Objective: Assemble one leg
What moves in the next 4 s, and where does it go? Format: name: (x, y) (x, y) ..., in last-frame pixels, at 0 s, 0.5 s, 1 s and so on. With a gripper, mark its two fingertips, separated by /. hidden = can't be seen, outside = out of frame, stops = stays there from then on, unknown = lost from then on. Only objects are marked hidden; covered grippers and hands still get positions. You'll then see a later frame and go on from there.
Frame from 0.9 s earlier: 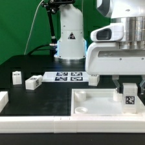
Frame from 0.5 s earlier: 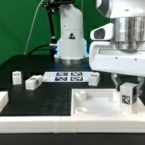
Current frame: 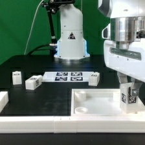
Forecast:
white table leg with tags: (129, 98) (129, 98) (130, 98) (130, 98) (129, 98) (128, 98) (124, 98) (118, 98) (114, 97)
white square tabletop: (105, 105) (104, 105) (104, 105) (104, 105) (104, 105) (104, 104) (101, 103) (97, 102) (94, 102)
gripper: (126, 91)/(133, 94) (126, 90)/(133, 94) (119, 90)/(144, 95) (117, 92)/outside (121, 93)/(140, 92) (124, 92)/(137, 93) (115, 91)/(126, 94) (105, 89)/(121, 94) (102, 88)/(125, 95)

